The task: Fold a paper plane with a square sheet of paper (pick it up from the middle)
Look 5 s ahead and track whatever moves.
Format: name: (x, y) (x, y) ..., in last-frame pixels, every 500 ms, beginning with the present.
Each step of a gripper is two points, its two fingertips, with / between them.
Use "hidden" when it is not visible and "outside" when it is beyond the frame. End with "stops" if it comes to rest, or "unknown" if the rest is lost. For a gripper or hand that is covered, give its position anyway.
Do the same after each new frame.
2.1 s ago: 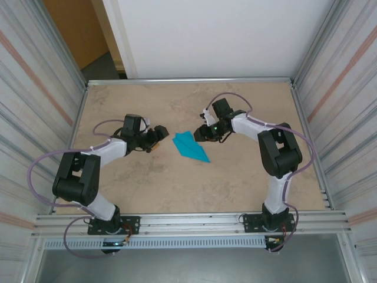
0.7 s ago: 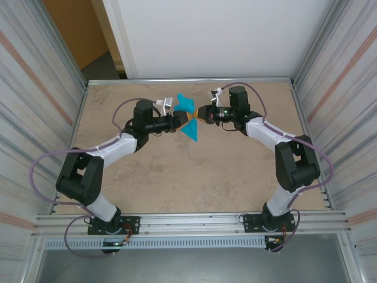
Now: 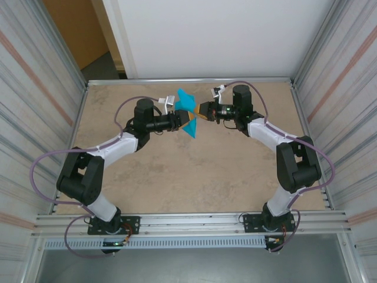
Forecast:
blue folded paper: (187, 112) (188, 112) (186, 112) (181, 113) (175, 118) (175, 128) (180, 133) (184, 135) (188, 137) stops
robot's left gripper: (191, 120)/(194, 118) (192, 119)/(193, 118) (193, 119)/(193, 119) (186, 124)/(186, 123) (176, 125)/(177, 126) (174, 138)/(175, 139) (180, 142)/(183, 145) (185, 144)/(192, 149) (189, 137)/(198, 142) (170, 142)/(181, 142) (181, 141)/(185, 141)
robot's right gripper: (194, 111)/(194, 111) (195, 111)/(196, 112) (197, 110)/(198, 113) (218, 108)/(224, 113) (233, 112)/(242, 117) (239, 121)/(249, 126) (237, 123)/(246, 128) (237, 124)/(246, 129) (231, 125)/(241, 130) (209, 134)/(218, 138) (202, 140)/(210, 143)

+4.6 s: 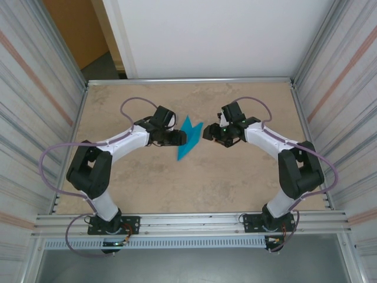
blue folded paper: (188, 137) (189, 137) (191, 137) (193, 137) (195, 139) (197, 140) (199, 140) (199, 140) (197, 140) (193, 140) (189, 139)
robot's left gripper: (174, 141)/(185, 141) (182, 140)/(185, 140) (186, 135)/(187, 135) (191, 134)/(193, 135) (199, 140)/(200, 141) (198, 140)/(204, 144) (173, 135)/(186, 136) (160, 146)/(175, 143) (158, 145)/(172, 141) (157, 141)/(168, 134) (172, 147)/(179, 143)
robot's right gripper: (205, 137)/(214, 140) (203, 142)/(209, 145) (199, 142)/(200, 143) (198, 136)/(199, 137) (204, 139)/(205, 140) (214, 138)/(216, 140) (202, 135)/(212, 140) (193, 139)/(201, 141) (193, 137)/(193, 137) (189, 134)/(189, 134) (192, 142)/(192, 142)

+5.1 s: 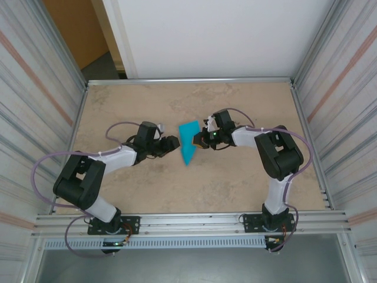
blue folded paper: (189, 140) (188, 141) (188, 143) (189, 144) (188, 144) (185, 146) (183, 144) (182, 144) (182, 145) (182, 144) (181, 140)
robot's left gripper: (173, 149)/(180, 145) (176, 149)/(180, 147) (186, 147)/(188, 146) (188, 148)/(189, 148) (187, 149)/(188, 149) (186, 148)/(187, 147) (179, 146)/(183, 144) (170, 150)/(179, 144) (171, 153)/(177, 149) (173, 155)/(177, 152) (165, 149)/(169, 144)
robot's right gripper: (191, 143)/(192, 143) (189, 143)/(189, 144) (190, 145)/(191, 146) (192, 145)/(195, 147) (194, 143)/(196, 144) (191, 142)/(192, 142) (190, 140)/(190, 140) (187, 138)/(188, 139) (186, 144)/(189, 146) (181, 150)/(184, 151) (180, 147)/(180, 147)

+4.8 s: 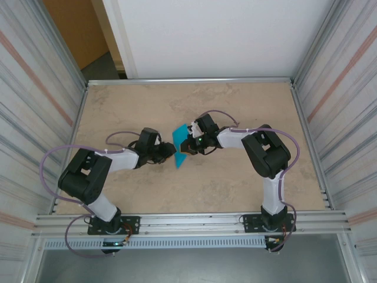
blue folded paper: (181, 144) (180, 134) (181, 128) (188, 132) (195, 137) (197, 141) stops
robot's left gripper: (172, 154)/(176, 151) (160, 146)/(165, 141) (166, 154)/(170, 151) (173, 153)/(177, 150) (175, 151)/(179, 148) (183, 147)/(186, 145) (189, 147)/(193, 145) (194, 146)/(196, 145) (188, 145)/(193, 142) (193, 142)/(195, 142) (194, 146)/(194, 145)
robot's right gripper: (180, 151)/(180, 151) (179, 132)/(179, 132) (181, 135)/(181, 135) (190, 142)/(190, 142) (196, 146)/(196, 146) (197, 148)/(197, 148) (197, 149)/(198, 149) (198, 149)/(198, 150) (198, 149)/(198, 149) (197, 148)/(197, 148) (196, 146)/(198, 148)

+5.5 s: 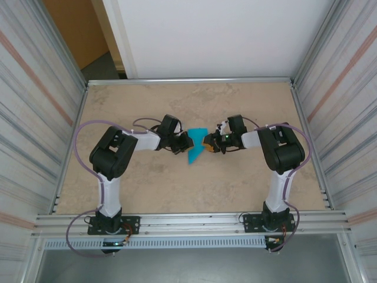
blue folded paper: (196, 143) (195, 144) (195, 143) (196, 143) (197, 144) (198, 145) (194, 145) (190, 146) (189, 147) (190, 147) (192, 148)
robot's left gripper: (193, 147)/(194, 146) (193, 146)/(194, 145) (194, 148)/(200, 149) (192, 153)/(199, 158) (192, 151)/(197, 156) (193, 154)/(196, 157) (190, 154)/(193, 156) (188, 154)/(190, 155) (186, 155)/(188, 156) (186, 157)/(188, 159) (188, 156)/(190, 158)
robot's right gripper: (202, 143)/(203, 146) (204, 144)/(204, 144) (203, 144)/(203, 144) (204, 145)/(204, 145) (203, 144)/(203, 144) (203, 141)/(206, 145) (208, 135)/(213, 141) (203, 140)/(210, 145) (197, 136)/(205, 140) (196, 137)/(205, 145) (199, 140)/(206, 147)

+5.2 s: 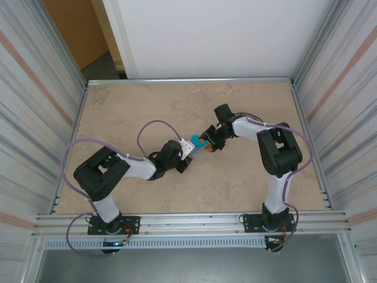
robot's left gripper: (188, 155)/(190, 158) (187, 155)/(192, 160) (189, 156)/(192, 159) (186, 156)/(188, 158) (186, 155)/(187, 156) (189, 154)/(189, 154) (191, 154)/(191, 154) (191, 153)/(191, 153) (191, 153)/(192, 153) (188, 154)/(191, 152) (182, 151)/(186, 150)
robot's right gripper: (200, 142)/(205, 148) (203, 146)/(203, 146) (203, 145)/(203, 145) (204, 134)/(211, 141) (207, 138)/(215, 145) (201, 141)/(209, 146) (197, 142)/(206, 148) stops

